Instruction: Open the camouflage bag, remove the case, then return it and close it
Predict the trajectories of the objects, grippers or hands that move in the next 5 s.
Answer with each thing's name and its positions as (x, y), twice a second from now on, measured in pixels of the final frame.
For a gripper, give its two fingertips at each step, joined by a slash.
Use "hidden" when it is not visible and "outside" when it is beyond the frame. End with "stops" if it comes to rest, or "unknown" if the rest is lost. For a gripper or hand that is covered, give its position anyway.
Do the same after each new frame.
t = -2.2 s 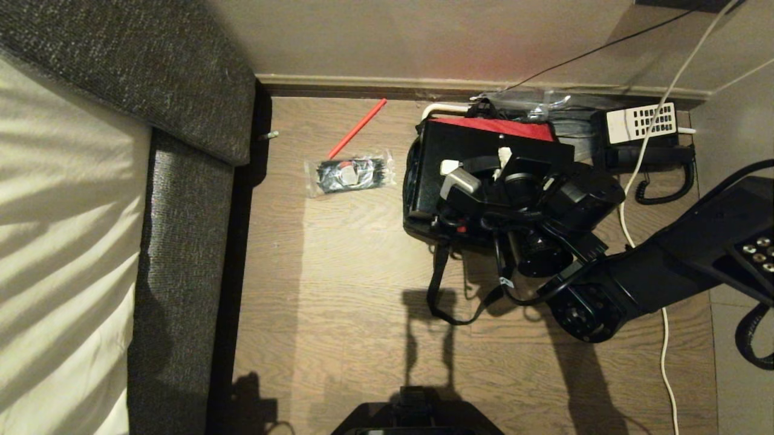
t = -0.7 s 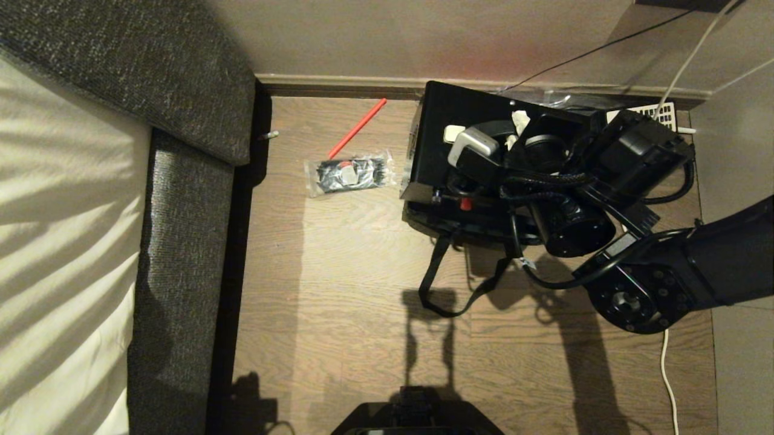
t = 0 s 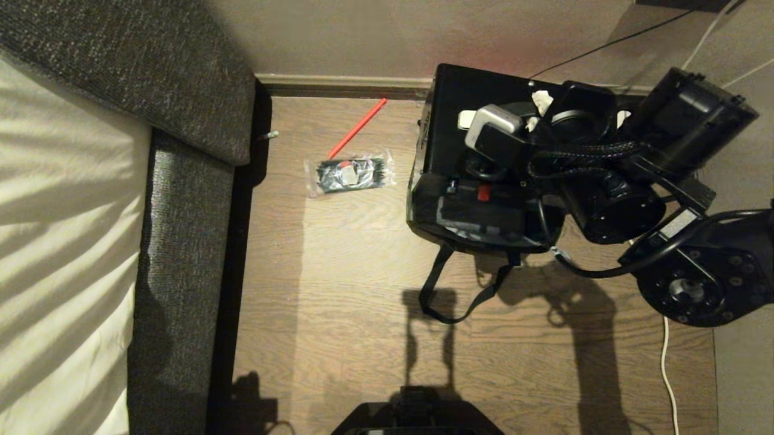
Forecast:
black case with handle: (520, 143) (543, 132) (586, 122) (624, 117) (664, 118) (696, 119) (694, 129) (694, 147) (675, 153) (668, 153) (662, 167)
robot's right gripper: (541, 85)/(545, 78) (573, 65)/(579, 56) (643, 46)/(649, 38) (705, 45)/(711, 36) outside outside outside outside outside outside (765, 122)/(769, 116)

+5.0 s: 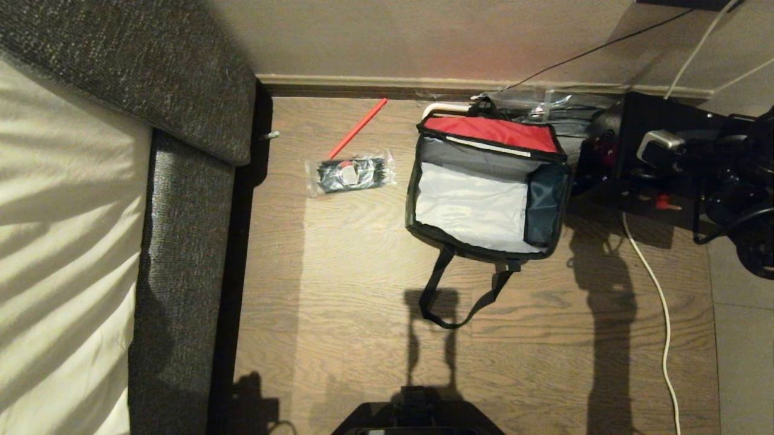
black case with handle: (662, 167) (639, 172) (613, 163) (596, 164) (588, 175) (585, 185) stops
camouflage bag with red-lined lid: (486, 190) (482, 190) (463, 182) (453, 178) stops
black cable in clear packet: (351, 174) (351, 174) (342, 172) (336, 172) stops
robot's right gripper: (765, 122)/(769, 116) (727, 132)/(731, 127) (681, 120)/(685, 115) (658, 119)/(662, 114) (639, 140)/(642, 135) (626, 160)/(629, 156) (621, 169)/(630, 156) (617, 188)/(641, 155) (603, 215)/(627, 174) (616, 201)/(626, 187) (630, 223)/(632, 222)

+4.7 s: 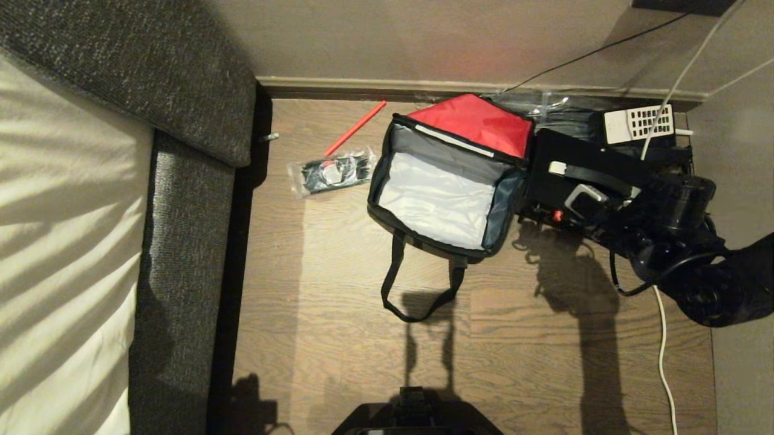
robot's right gripper: (628, 205)/(629, 203) (617, 226)/(618, 225) (605, 223)/(606, 222) (636, 235)/(638, 235) outside outside outside outside outside outside outside

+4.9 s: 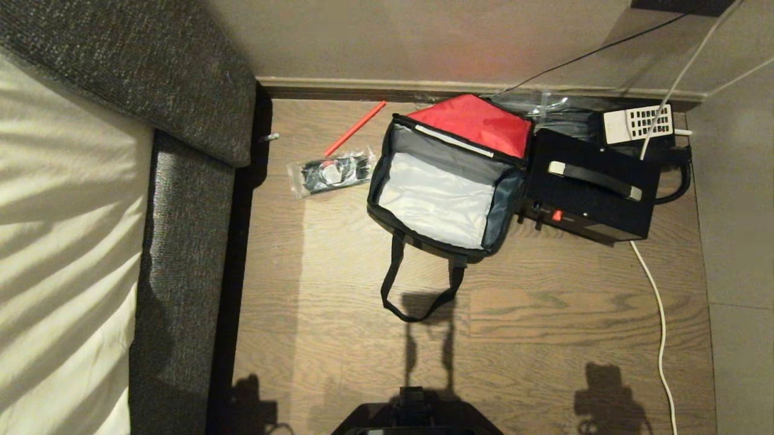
robot's right gripper: outside outside (677, 282)/(679, 281) (589, 229)/(590, 229) (606, 234)/(607, 233) (614, 227)/(616, 225) (598, 230)/(623, 205) (602, 201)/(643, 166) (616, 194)/(664, 155) (605, 209)/(652, 173) (598, 205)/(645, 172)

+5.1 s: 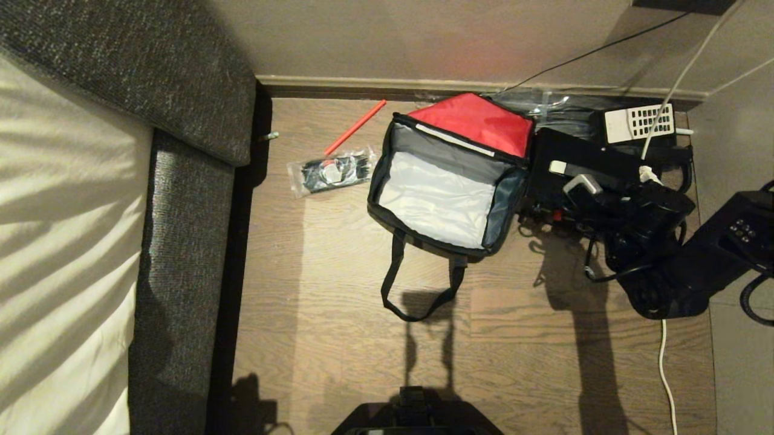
black case with handle: (589, 188) (589, 188) (589, 188) (589, 188) (589, 188) (589, 189) (588, 189) (591, 186) (595, 181) (601, 168) (607, 151)
robot's right gripper: (598, 203)/(646, 170) (593, 196)/(642, 166) (587, 188)/(635, 162) (582, 189)/(627, 164) (584, 191)/(626, 168) (590, 193)/(618, 178) (601, 191)/(605, 189) (609, 179)/(614, 176) (632, 151)/(638, 148) (650, 128)/(657, 124) (667, 105)/(674, 101)

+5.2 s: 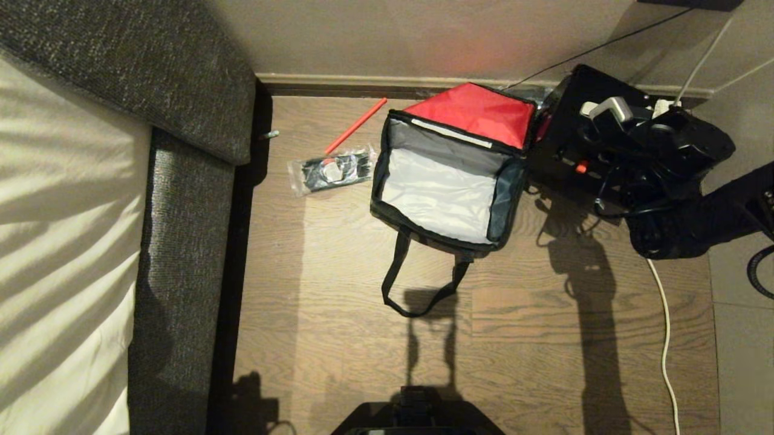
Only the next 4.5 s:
black case with handle: (610, 144) (616, 120) (616, 101) (617, 95) (595, 95) (561, 101) (520, 110) (480, 119) (455, 136) (447, 153)
robot's right gripper: (679, 93)/(687, 89) (706, 63)/(715, 58) (708, 38)/(719, 32) (711, 26)/(722, 19) (684, 24)/(695, 17) (633, 27)/(644, 19) (577, 37)/(587, 29) (524, 51)/(533, 43) (485, 72)/(493, 65) (473, 96)/(479, 89)

